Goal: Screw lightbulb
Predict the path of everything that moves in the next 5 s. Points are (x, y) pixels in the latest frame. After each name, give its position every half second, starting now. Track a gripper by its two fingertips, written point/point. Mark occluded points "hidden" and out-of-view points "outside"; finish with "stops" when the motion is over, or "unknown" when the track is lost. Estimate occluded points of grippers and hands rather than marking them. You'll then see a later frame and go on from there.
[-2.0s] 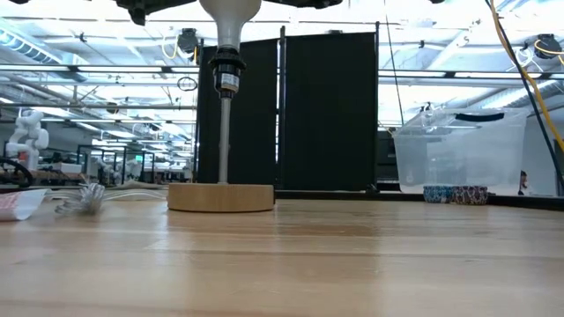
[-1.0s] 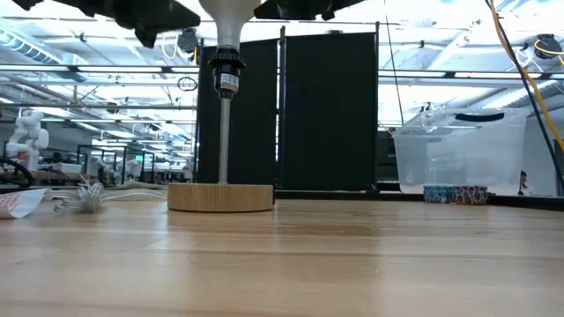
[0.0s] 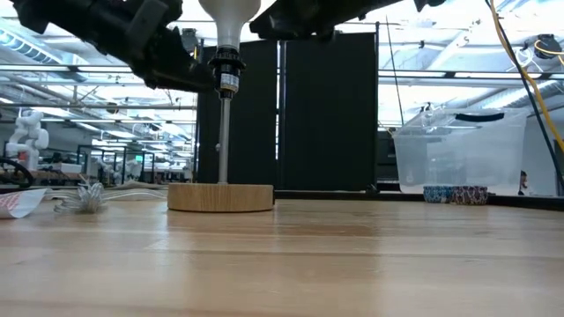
lamp with wooden base: (223, 145) (223, 145) (223, 145) (224, 145) (225, 145) (226, 145) (229, 146) (234, 148) (240, 148) (243, 146) (247, 145)
white light bulb: (229, 11) (229, 11) (229, 11) (230, 11) (231, 11) (231, 11) (234, 14) (240, 18) (244, 19) (241, 14) (237, 9)
bundled power cord: (82, 199) (82, 199) (82, 199) (82, 199) (82, 199) (83, 199) (86, 199) (93, 199) (99, 198) (106, 198) (113, 197)
robot's left gripper: (213, 86)/(216, 80) (213, 99)/(217, 91) (220, 122)/(223, 114) (231, 138)/(235, 132) (245, 140)/(246, 139) (245, 139)/(246, 138) (245, 139)/(246, 139) (252, 141)/(253, 140) (256, 143)/(258, 143) (261, 143)/(262, 143) (265, 145)/(266, 144)
robot's right gripper: (250, 30)/(258, 35) (238, 33)/(251, 42) (241, 37)/(253, 46) (241, 38)/(253, 46) (241, 38)/(253, 46) (239, 36)/(251, 45) (236, 19)/(249, 33) (232, 39)/(247, 49) (228, 42)/(242, 50) (224, 41)/(233, 48) (224, 33)/(230, 42)

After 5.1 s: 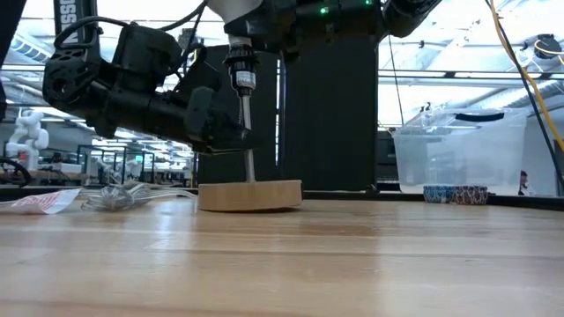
lamp with wooden base: (248, 144) (243, 139) (238, 138) (240, 139) (242, 142) (239, 146) stops
white light bulb: (236, 8) (244, 0) (250, 0) (247, 0) (247, 4) (242, 13) (239, 21) (234, 23) (237, 23) (235, 22) (232, 20)
bundled power cord: (115, 197) (118, 197) (115, 196) (115, 196) (114, 196) (107, 196) stops
robot's left gripper: (266, 145)/(266, 144) (260, 140)/(259, 138) (255, 139)/(252, 137) (259, 142)/(257, 140) (265, 147)/(265, 146) (258, 151)/(259, 150) (249, 151)/(251, 151) (247, 151)/(249, 151) (247, 152)/(249, 151) (248, 152)/(250, 152) (253, 154)/(255, 154)
robot's right gripper: (224, 31)/(229, 40) (231, 15)/(228, 26) outside/(233, 11) outside (236, 17)/(237, 33) (240, 34)/(254, 43) (245, 39)/(262, 51) (227, 29)/(247, 43) (228, 38)/(246, 51) (227, 38)/(238, 47) (224, 37)/(232, 44)

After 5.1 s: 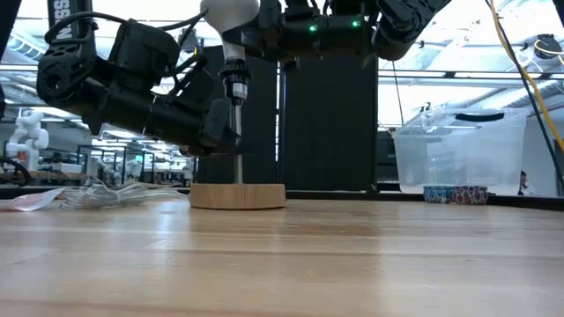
lamp with wooden base: (237, 149) (241, 146) (244, 143) (241, 141) (241, 140) (242, 141) (242, 141) (244, 142) (249, 144) (248, 146) (246, 148)
white light bulb: (231, 19) (240, 10) (249, 0) (250, 0) (248, 0) (248, 0) (248, 0) (248, 0) (252, 6) (249, 13) (244, 17)
bundled power cord: (105, 195) (115, 195) (124, 195) (123, 195) (123, 195) (123, 195) (123, 195) (123, 195) (123, 195) (119, 195) (117, 195)
robot's right gripper: (223, 36)/(230, 43) (229, 28)/(231, 36) (247, 6)/(239, 16) outside/(239, 6) outside/(234, 7) (257, 6)/(248, 25) (294, 60)/(287, 73) (306, 66)/(305, 75) (323, 51)/(326, 66) (260, 36)/(272, 51) (228, 26)/(249, 38)

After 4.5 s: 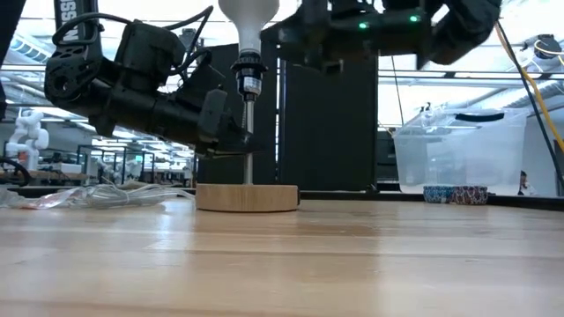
white light bulb: (249, 13) (244, 17) (240, 17) (237, 12) (234, 4) (238, 0) (245, 0) (249, 1) (249, 8) (245, 17) (243, 18)
robot's right gripper: (260, 36)/(272, 51) (228, 26)/(249, 38) (228, 22)/(244, 31) (229, 20)/(242, 28) (223, 9)/(228, 20) outside/(230, 9) outside/(243, 2) outside/(281, 14) (266, 38)/(271, 50) (237, 42)/(255, 54) (232, 36)/(247, 50)

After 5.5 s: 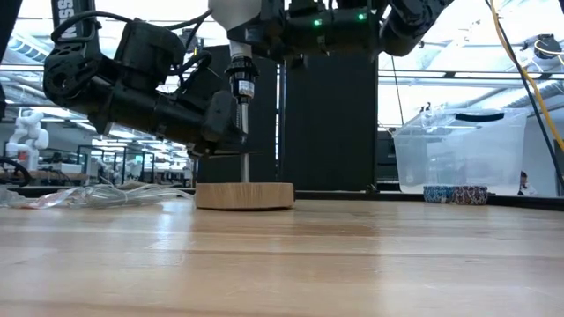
white light bulb: (238, 17) (235, 15) (248, 6) (255, 0) (253, 0) (251, 0) (251, 1) (253, 2) (254, 4) (251, 8) (247, 18)
robot's right gripper: (228, 33)/(237, 41) (227, 30)/(231, 38) (242, 8)/(235, 18) outside/(242, 0) outside outside/(244, 8) (284, 24)/(275, 41) (274, 23)/(277, 38) (279, 31)/(292, 47) (260, 26)/(279, 42) (231, 33)/(254, 46)

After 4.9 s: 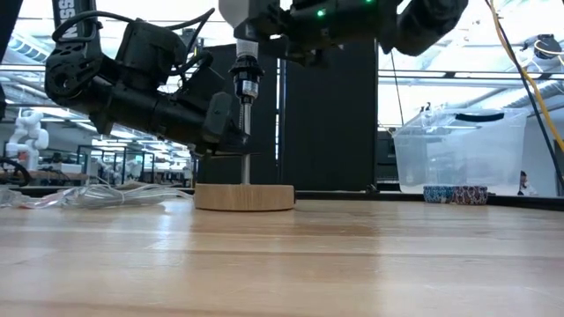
white light bulb: (248, 18) (245, 18) (239, 17) (234, 14) (248, 10) (256, 4) (260, 0) (253, 0) stops
bundled power cord: (114, 195) (114, 195) (114, 195) (114, 195) (115, 195) (106, 195) (100, 195) stops
robot's left gripper: (256, 162)/(257, 161) (256, 162)/(257, 162) (257, 166)/(258, 165) (256, 166)/(256, 166) (259, 163)/(259, 162) (258, 145)/(256, 144) (256, 150)/(254, 150) (255, 153)/(253, 152) (255, 155)/(253, 154) (255, 156)/(253, 155) (260, 156)/(259, 156)
robot's right gripper: (235, 34)/(259, 47) (227, 35)/(242, 45) (223, 37)/(233, 46) (219, 38)/(224, 47) (235, 28)/(231, 37) (252, 5)/(240, 15) outside outside (254, 8)/(236, 26) (279, 16)/(261, 33) (304, 37)/(297, 49)

